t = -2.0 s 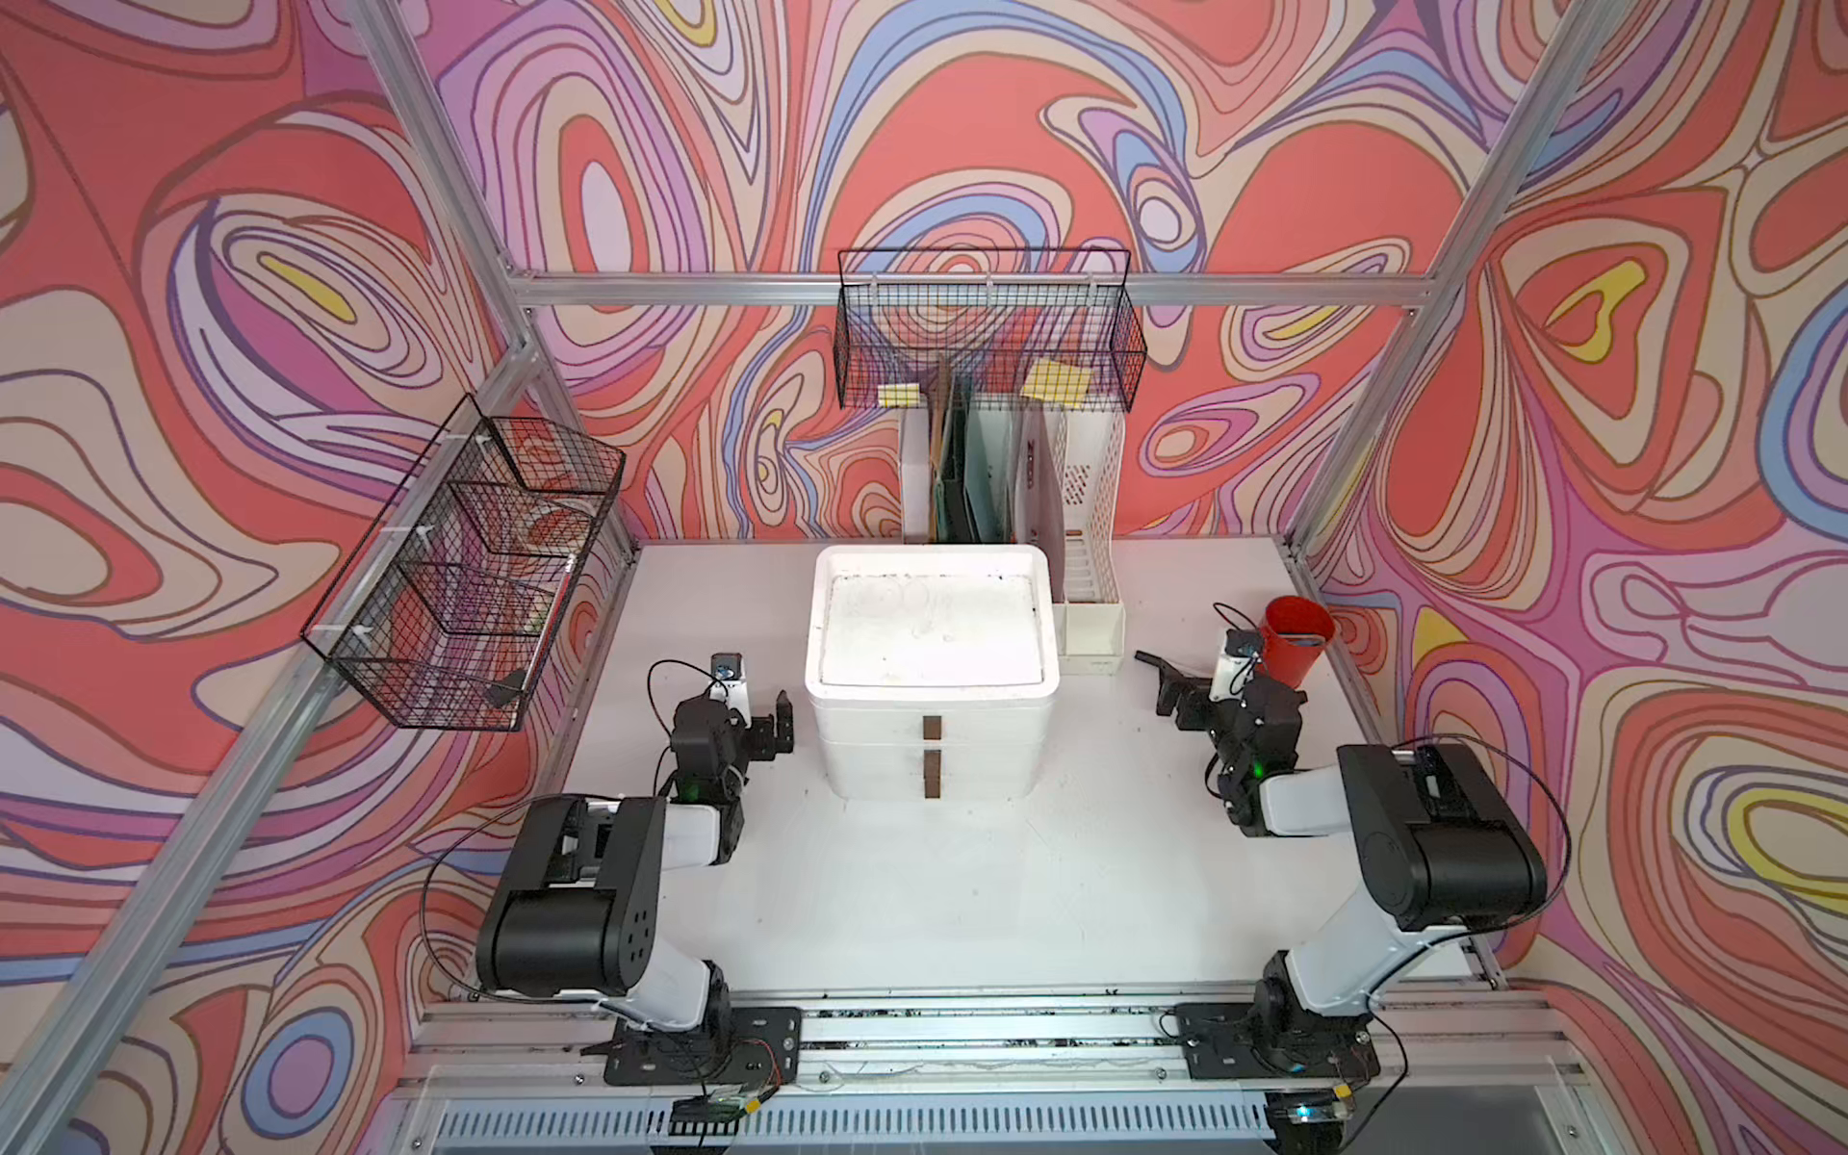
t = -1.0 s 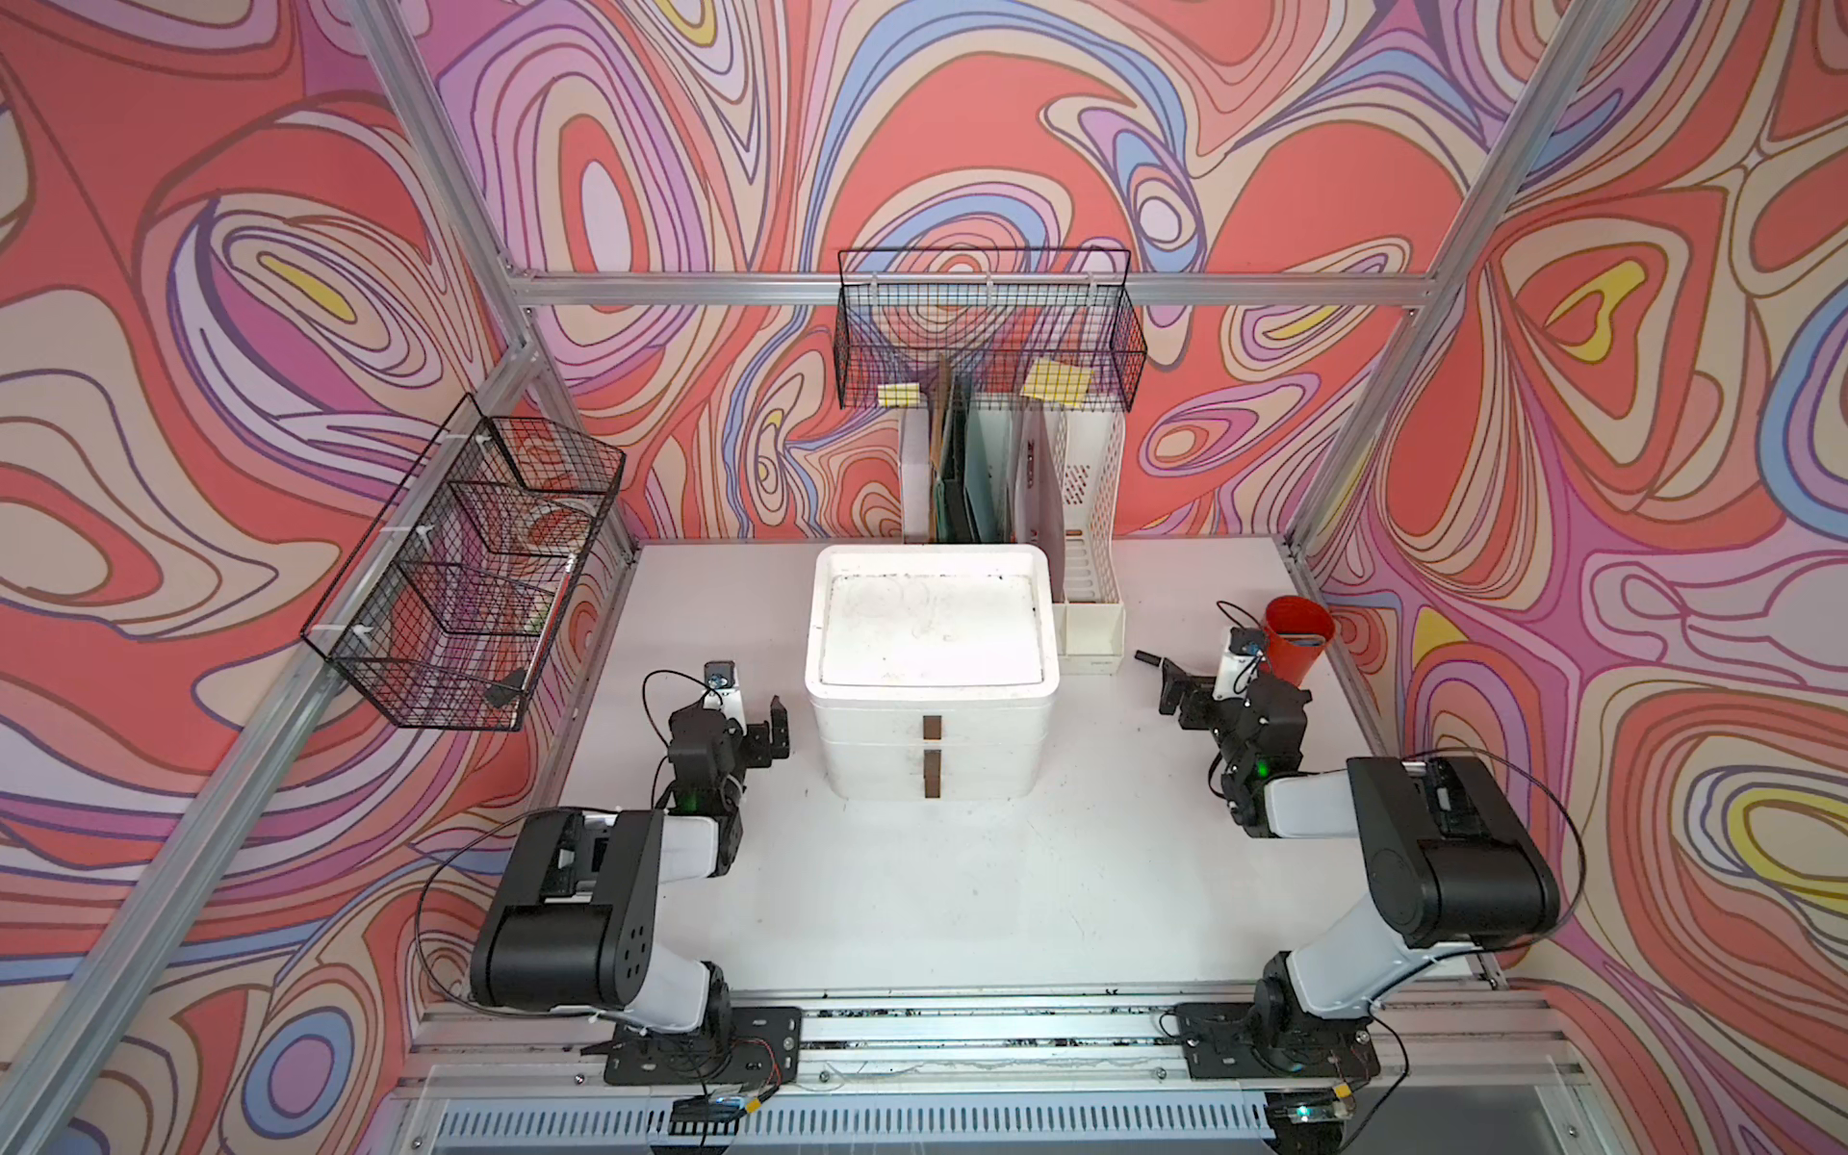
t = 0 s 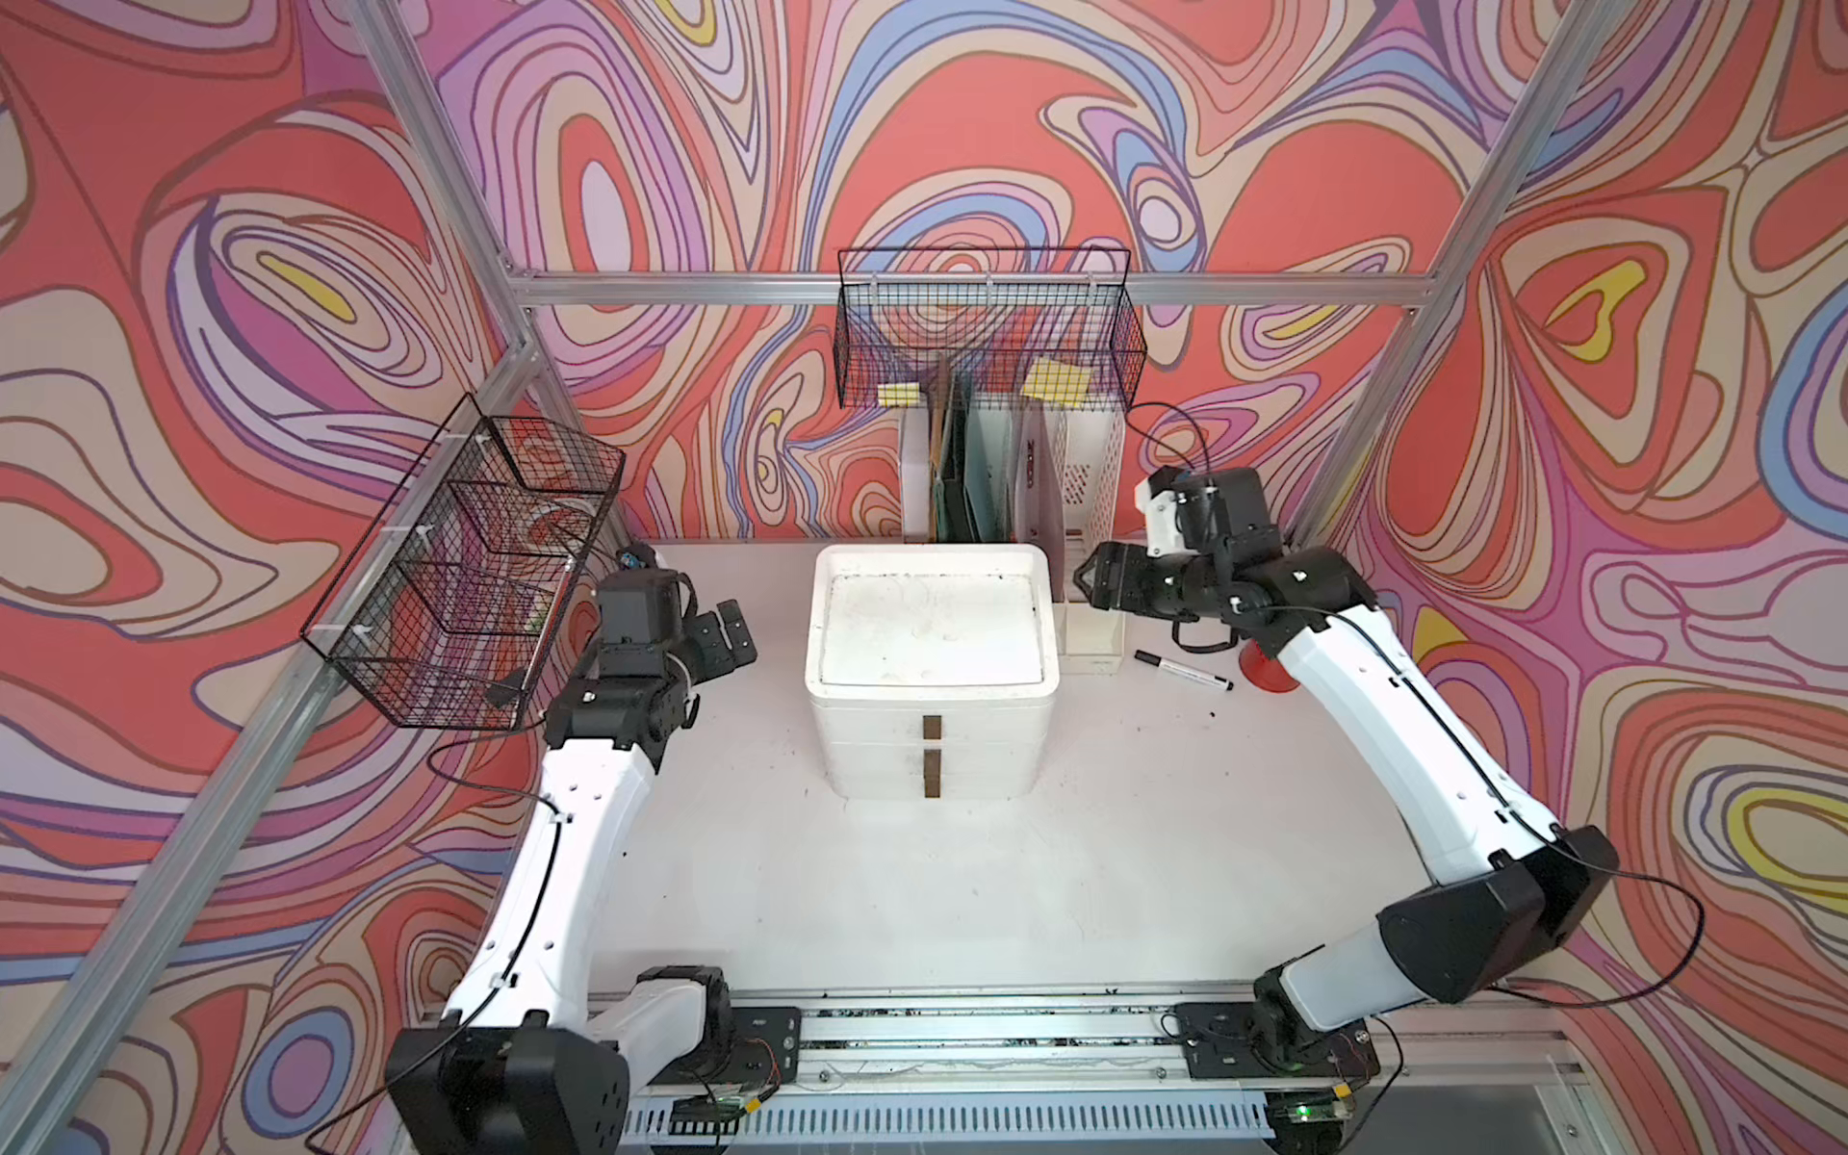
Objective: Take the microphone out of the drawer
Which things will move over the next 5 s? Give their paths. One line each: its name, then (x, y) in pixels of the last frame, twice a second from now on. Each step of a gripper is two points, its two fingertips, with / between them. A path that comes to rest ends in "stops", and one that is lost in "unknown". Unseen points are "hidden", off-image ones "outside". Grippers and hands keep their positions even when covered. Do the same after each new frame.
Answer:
white drawer cabinet: (930, 670) (923, 675) (915, 680) (907, 686) (892, 694) stops
white drawer with brown handle: (930, 655) (923, 661) (915, 666) (907, 671) (892, 679) (878, 687) (875, 688) (880, 685) stops
left gripper: (733, 601)/(661, 586) (756, 599)/(700, 577) (779, 596)/(740, 568) (792, 600)/(767, 564) (768, 624)/(747, 585) (743, 649)/(727, 607) (737, 655)/(722, 612) (743, 649)/(728, 607) (748, 643)/(734, 603) (756, 631)/(739, 599) (765, 616)/(743, 596)
right gripper: (1077, 583)/(1106, 549) (1049, 597)/(1073, 564) (1021, 610)/(1040, 580) (1001, 625)/(1016, 597) (1014, 649)/(1028, 625) (1026, 672)/(1040, 653) (1022, 690)/(1037, 673) (1006, 705)/(1022, 689) (991, 719)/(1008, 704) stops

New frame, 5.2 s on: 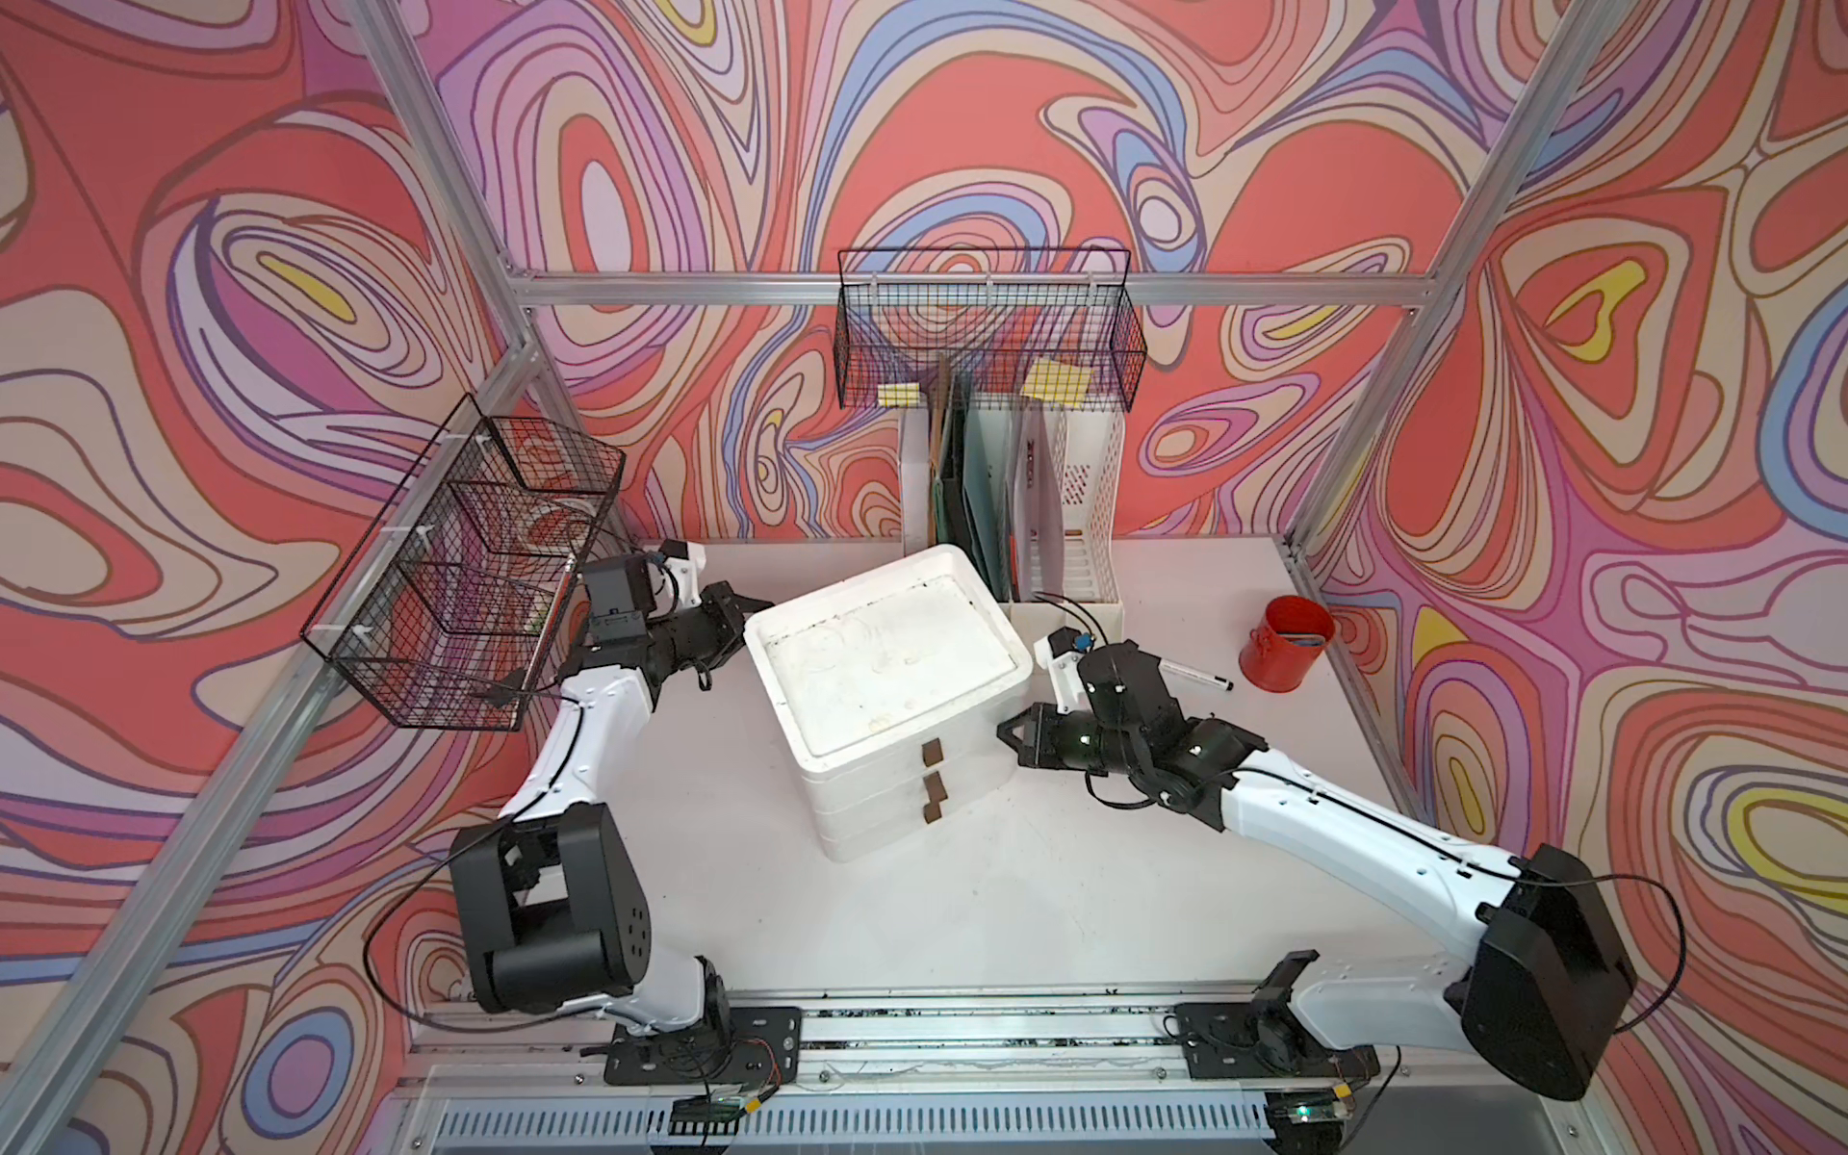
left gripper: (768, 609)/(745, 595) (761, 611)/(740, 595) (754, 613)/(735, 595) (757, 621)/(742, 600) (806, 653)/(797, 627) (829, 679)/(832, 632) stops
right gripper: (996, 733)/(1013, 716) (1002, 697)/(1019, 681) (1009, 661)/(1024, 646) (1011, 637)/(1025, 622) (996, 661)/(1011, 644) (1002, 676)/(1016, 661) (985, 686)/(998, 672) (978, 692)/(988, 677) (976, 696)/(985, 679) (972, 697)/(980, 685) (969, 698)/(975, 691)

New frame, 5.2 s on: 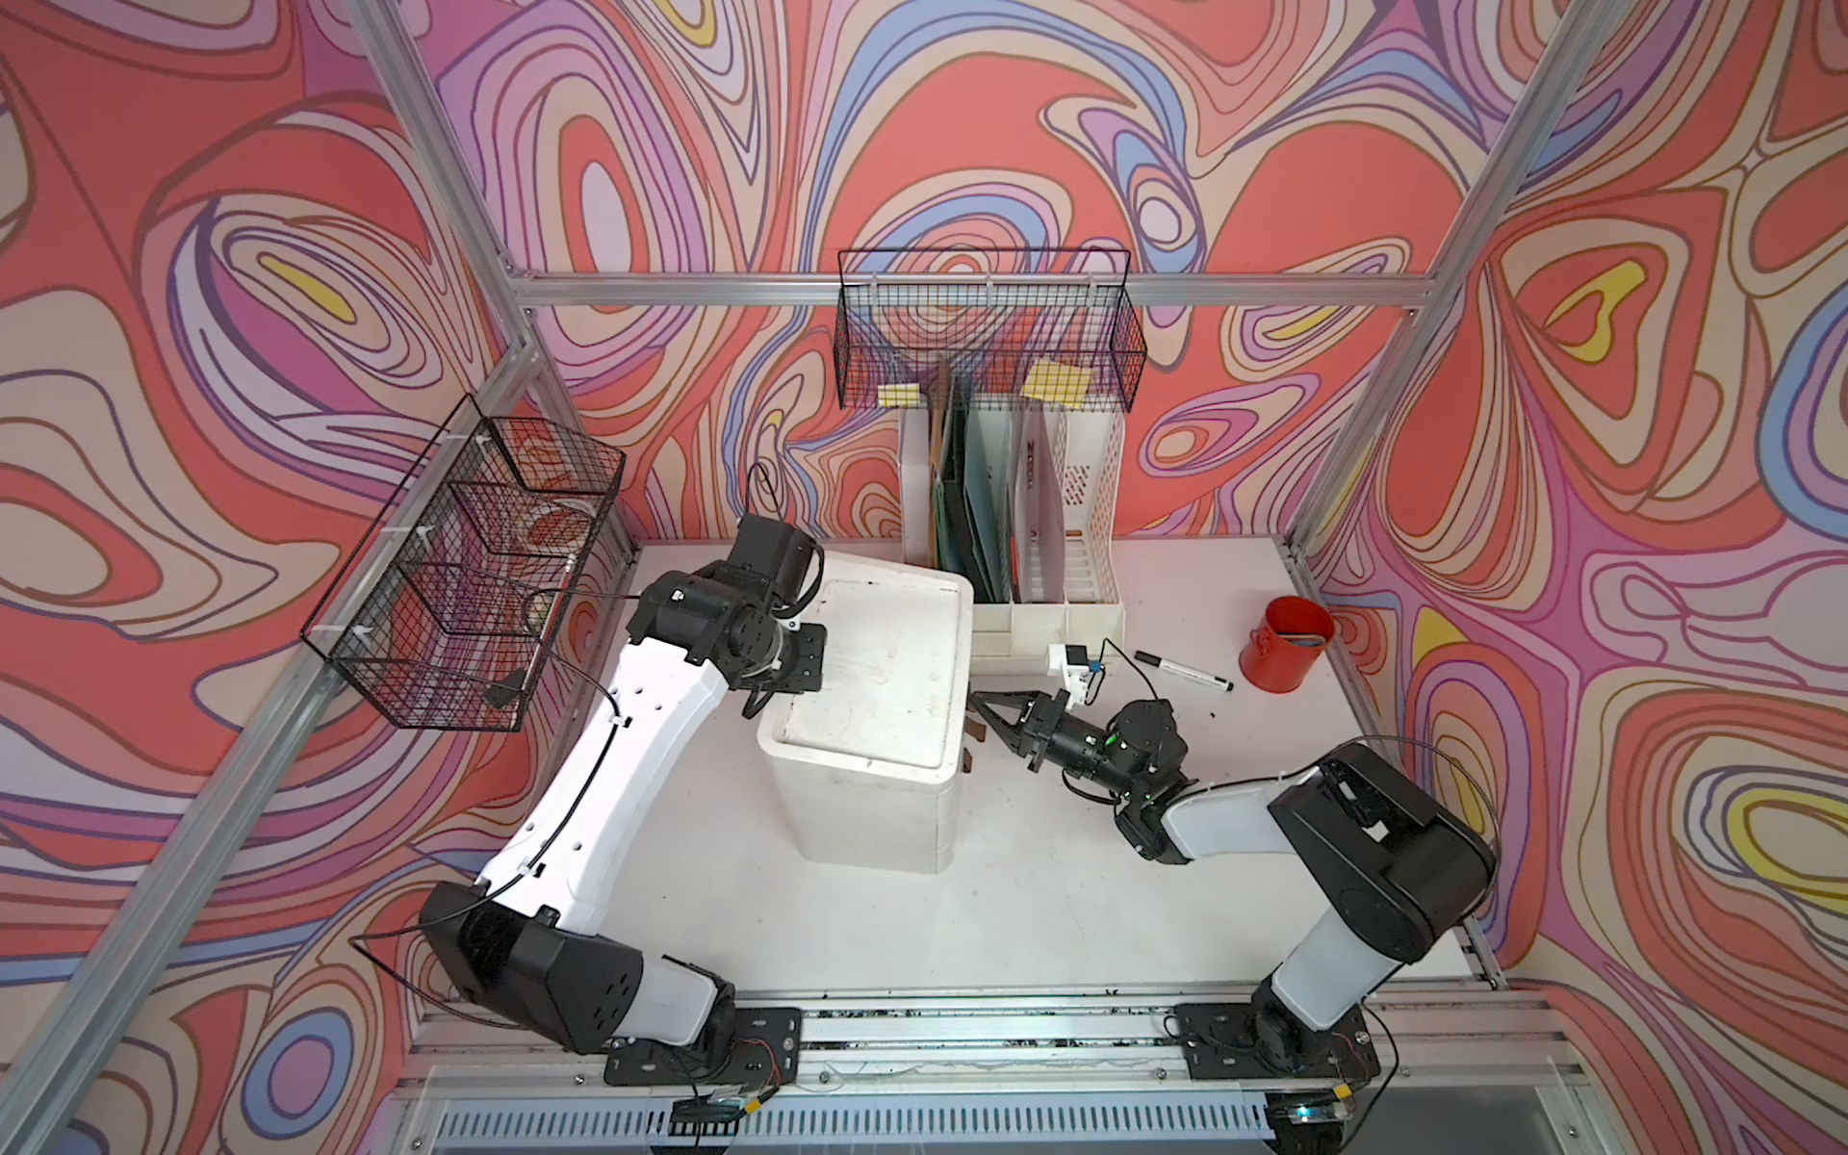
white drawer with brown handle: (872, 684) (889, 687) (930, 690) (968, 690) (1001, 690) stops
green microphone: hidden hidden (962, 693) (985, 693) (1013, 691) stops
right gripper: (967, 699)/(973, 693) (1002, 696)/(1008, 690) (1040, 693)/(1046, 688) (1074, 691)/(1079, 683) (1096, 692)/(1104, 675) (1104, 659)/(1117, 638) (1048, 620)/(1067, 595) (1009, 647)/(1025, 618) (988, 669)/(1012, 643) (985, 678)/(1016, 654) (990, 676)/(1016, 658)

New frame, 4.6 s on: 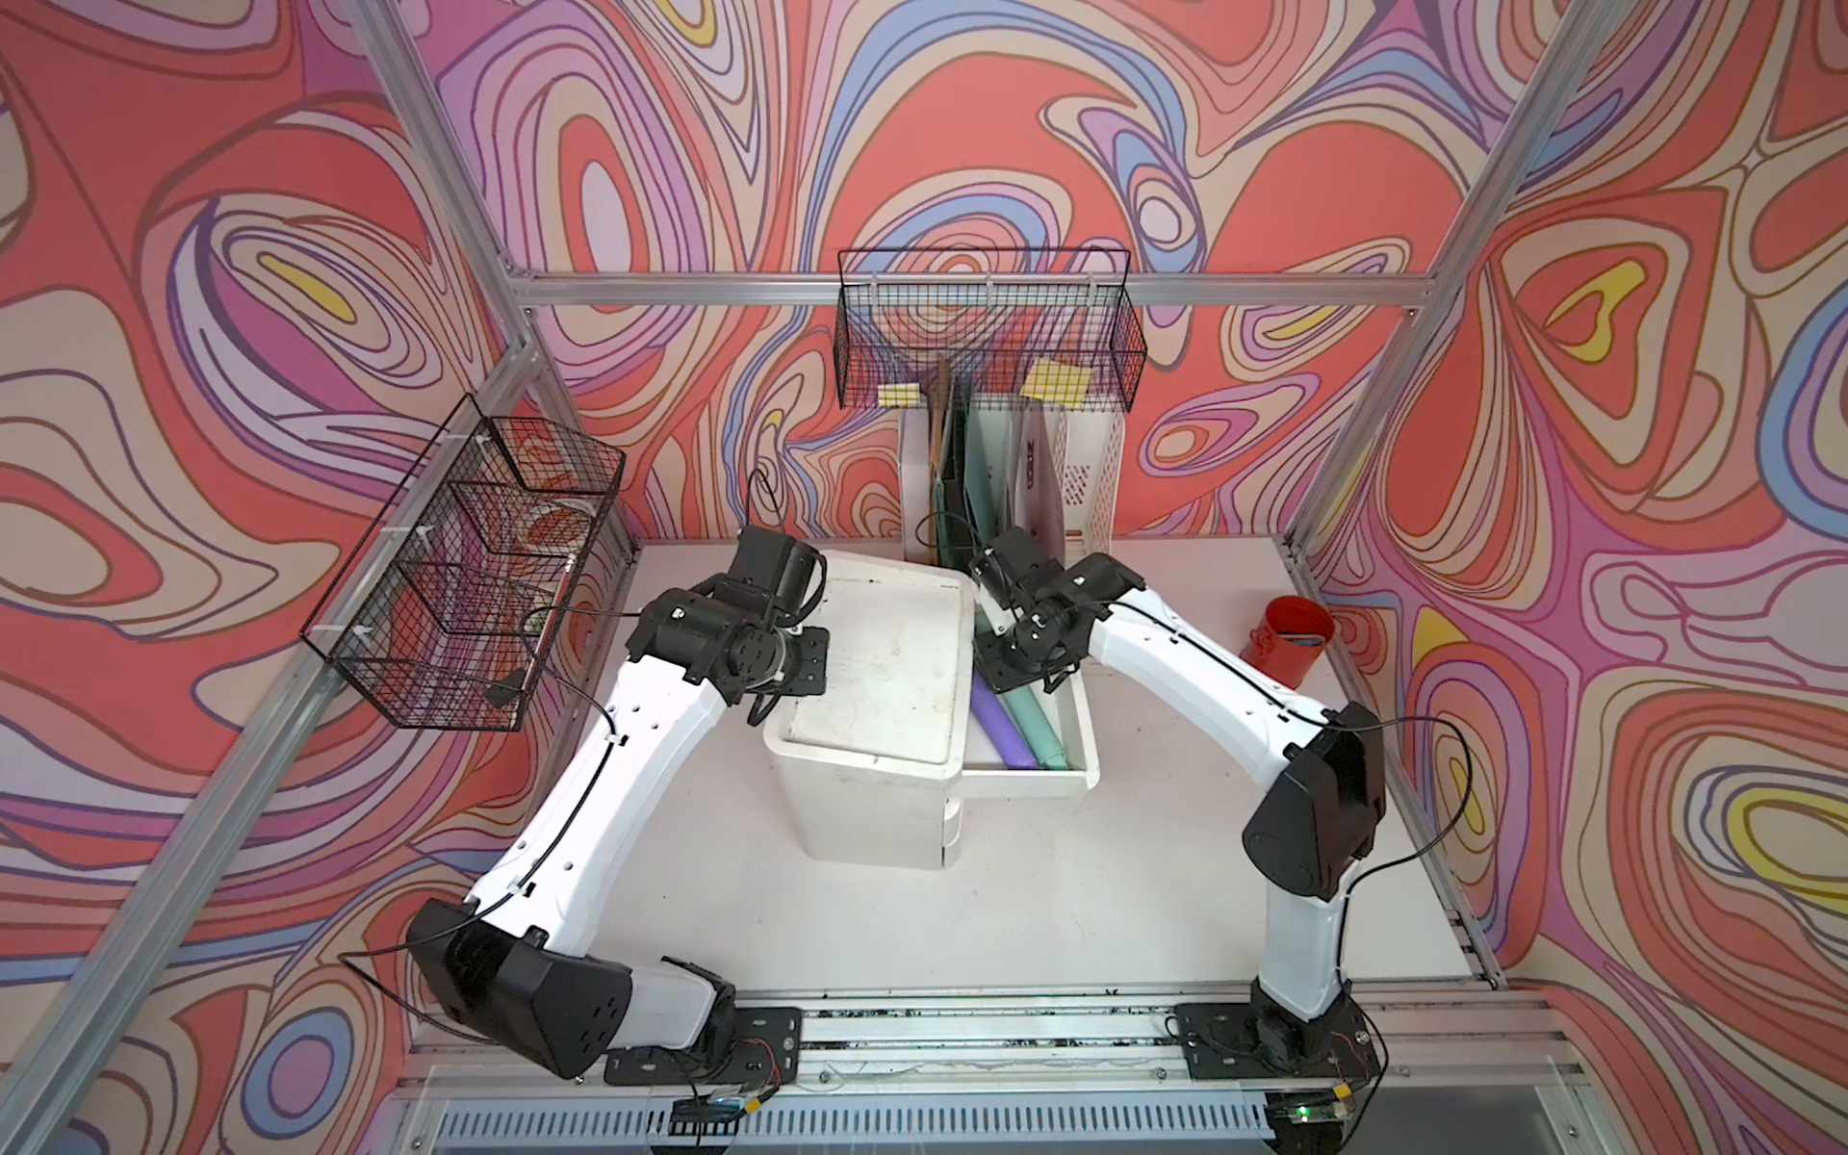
green microphone: (1019, 690) (1019, 690) (1027, 659) (1079, 613) (1150, 684) (1152, 739) (1129, 779) (1115, 805) stops
right gripper: (985, 679)/(1016, 655) (990, 676)/(1016, 658) (1005, 644)/(1033, 632) (1061, 613)/(1094, 603) (1133, 667)/(1167, 663) (1136, 714)/(1170, 712) (1113, 749)/(1146, 749) (1100, 773)/(1132, 773) (1095, 774)/(1137, 774) (1092, 752)/(1135, 755) (1096, 670)/(1125, 649)

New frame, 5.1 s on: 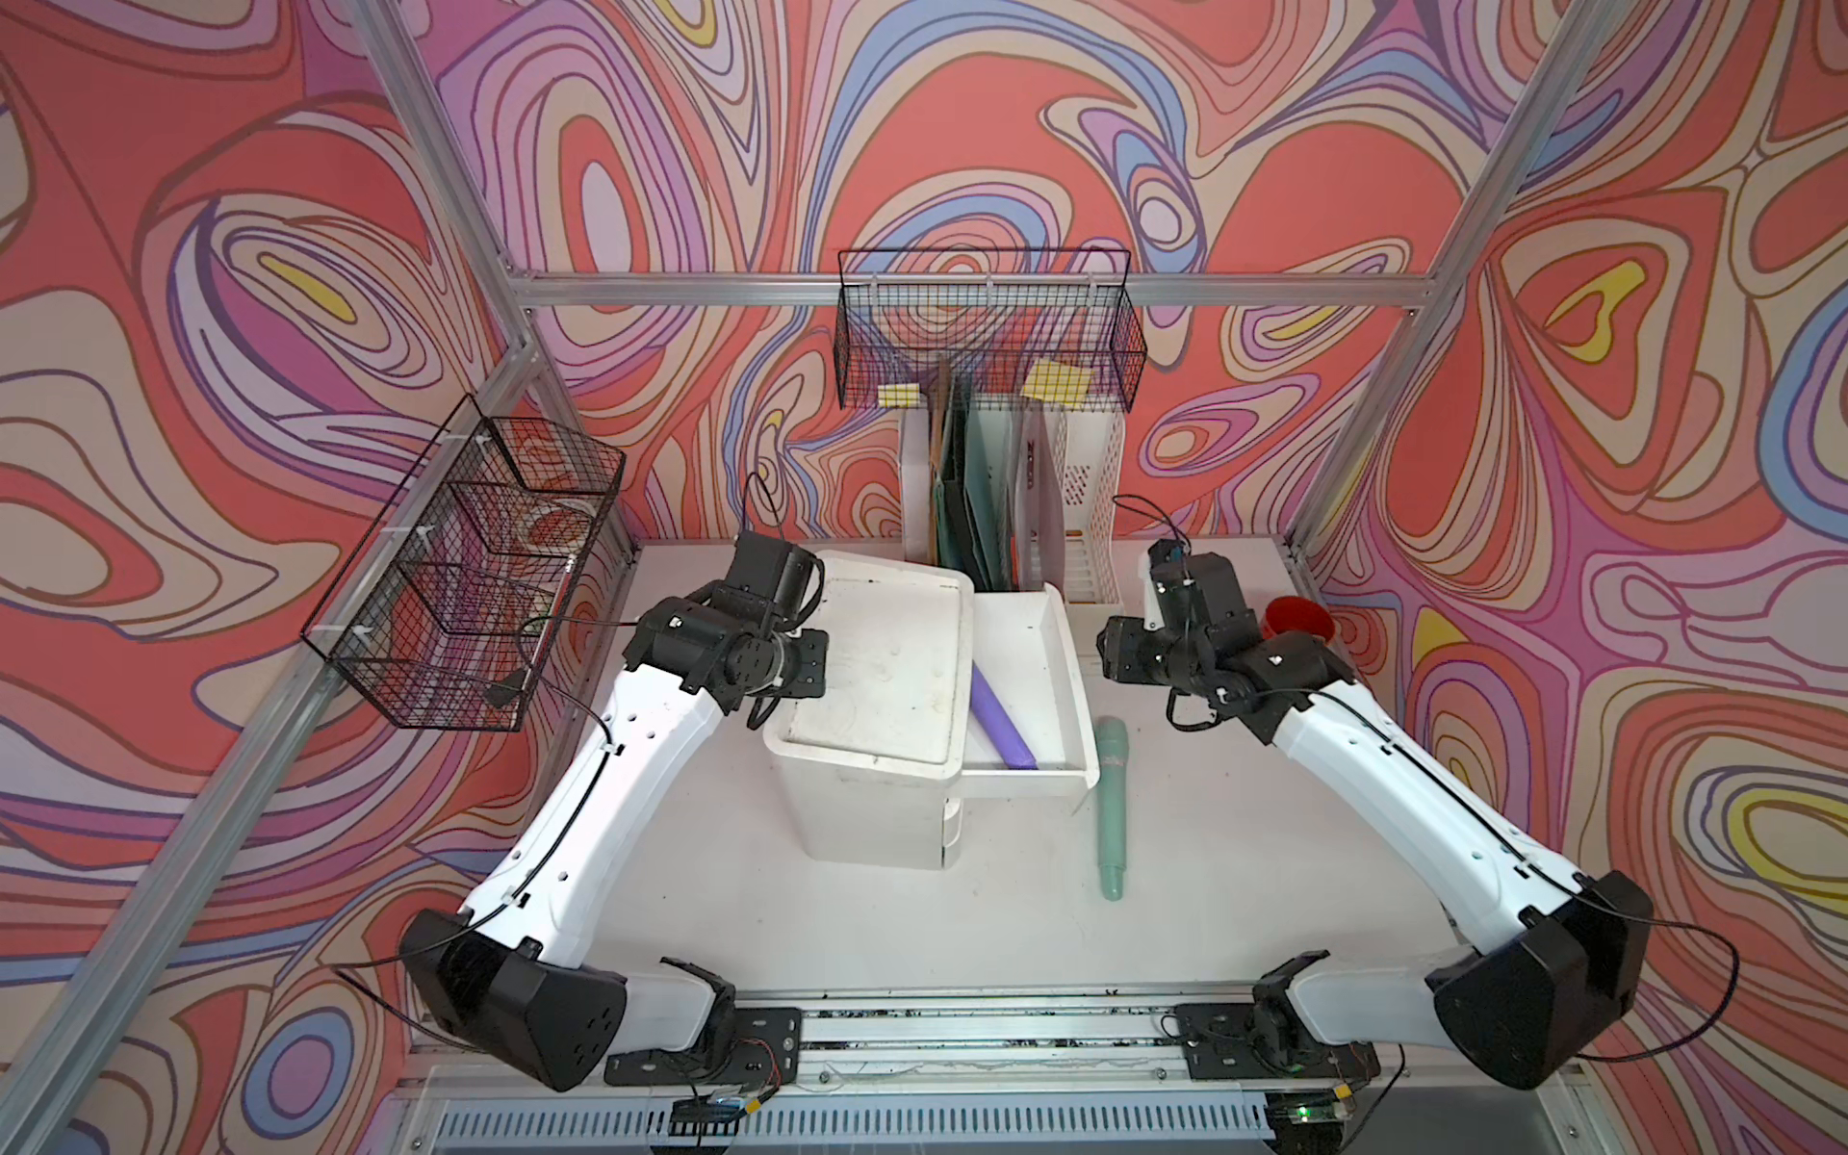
purple microphone: (985, 699) (985, 699) (985, 699) (985, 699) (993, 699) (1001, 694) (1008, 687) (1019, 668) (1060, 569) (1181, 583) (1176, 691)
right gripper: (1097, 653)/(1123, 627) (1039, 657)/(1063, 631) (991, 695)/(1012, 669) (977, 709)/(1000, 683) (981, 713)/(1007, 695) (991, 710)/(1018, 694) (998, 705)/(1026, 692) (1009, 691)/(1039, 680) (1045, 612)/(1080, 604) (1160, 627)/(1195, 621) (1157, 713)/(1192, 709)

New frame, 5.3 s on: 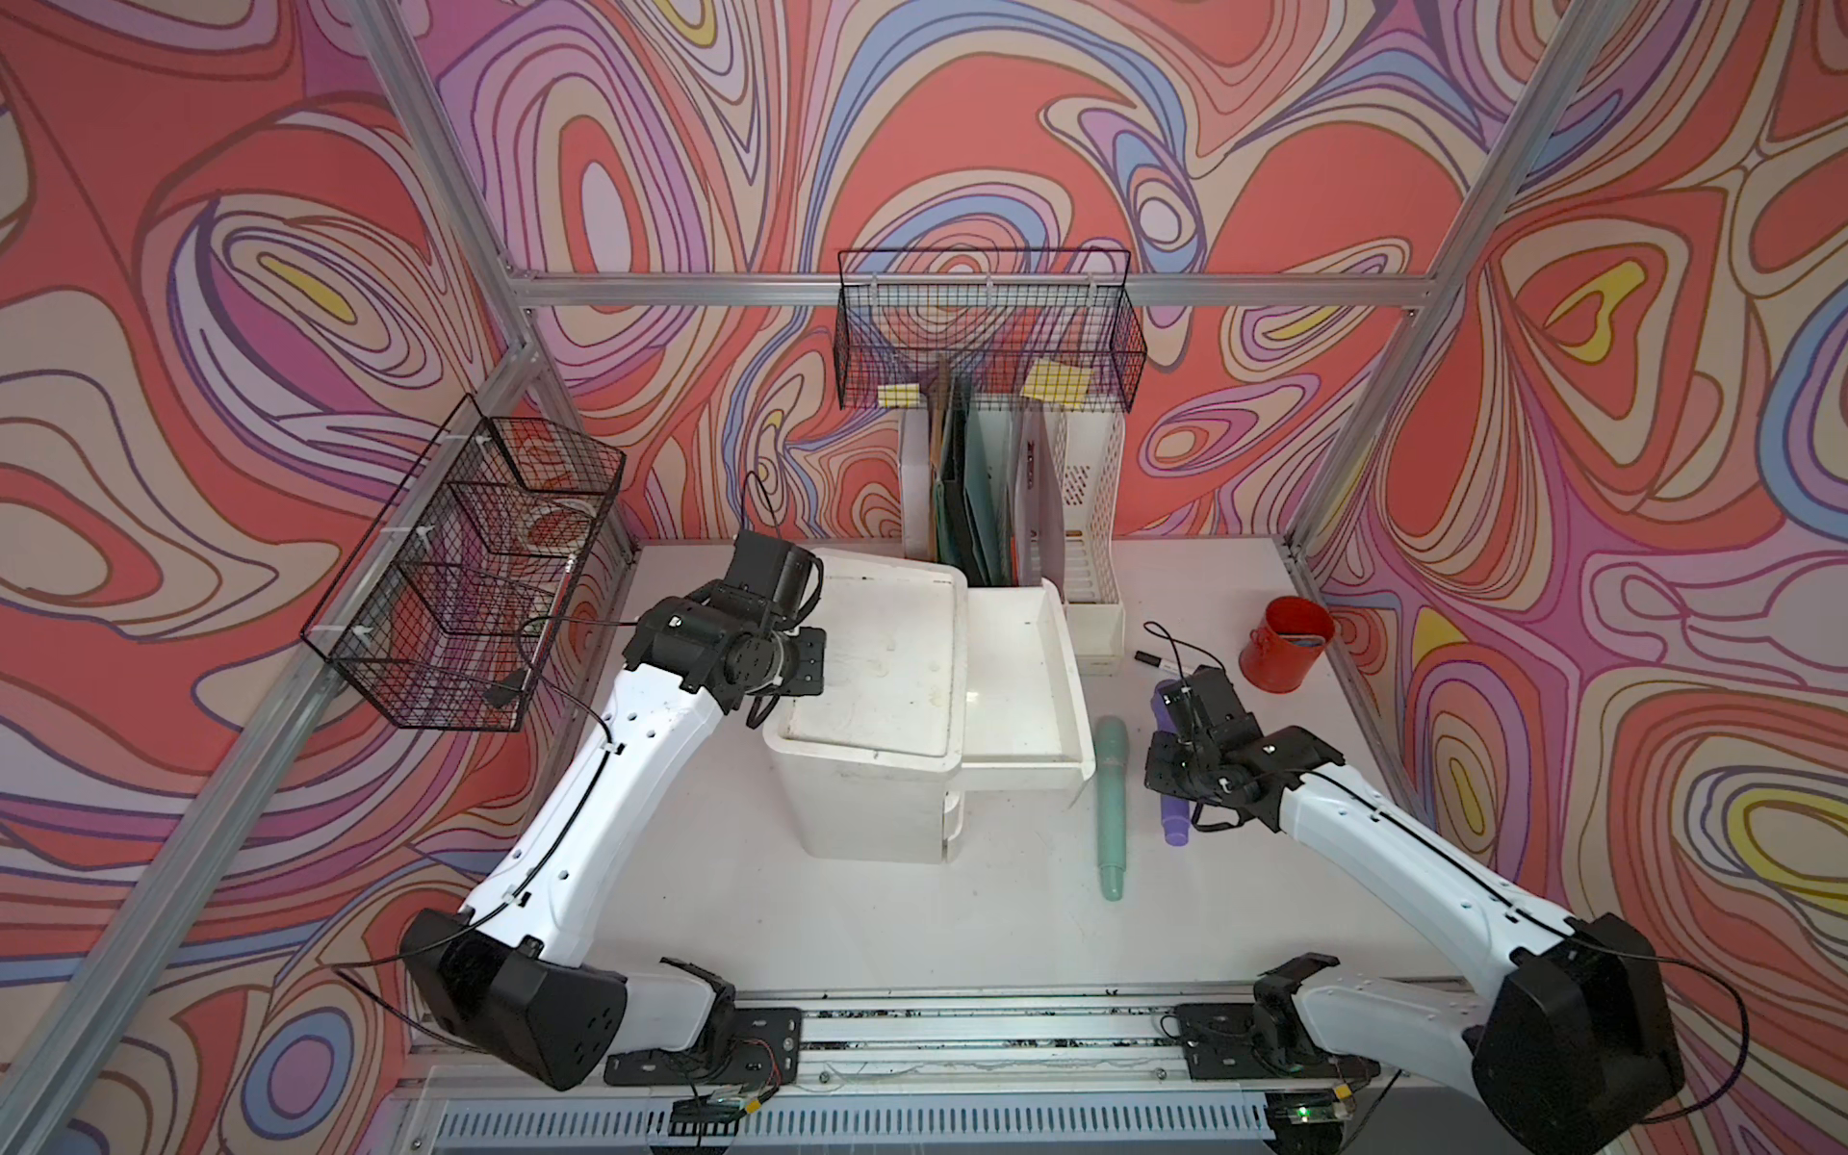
white drawer with brown handle: (1002, 684) (1002, 684) (1002, 684) (1002, 684) (1002, 684) (1002, 684) (1000, 684) (992, 684) (967, 684) (928, 683) (886, 682)
right gripper: (1155, 771)/(1190, 768) (1141, 783)/(1175, 780) (1136, 795)/(1170, 794) (1135, 776)/(1172, 772) (1121, 697)/(1145, 666) (1095, 671)/(1111, 647) (1073, 665)/(1084, 654) (1067, 667)/(1076, 658) (1056, 674)/(1065, 665) (1022, 676)/(1030, 667) (981, 676)/(990, 667)

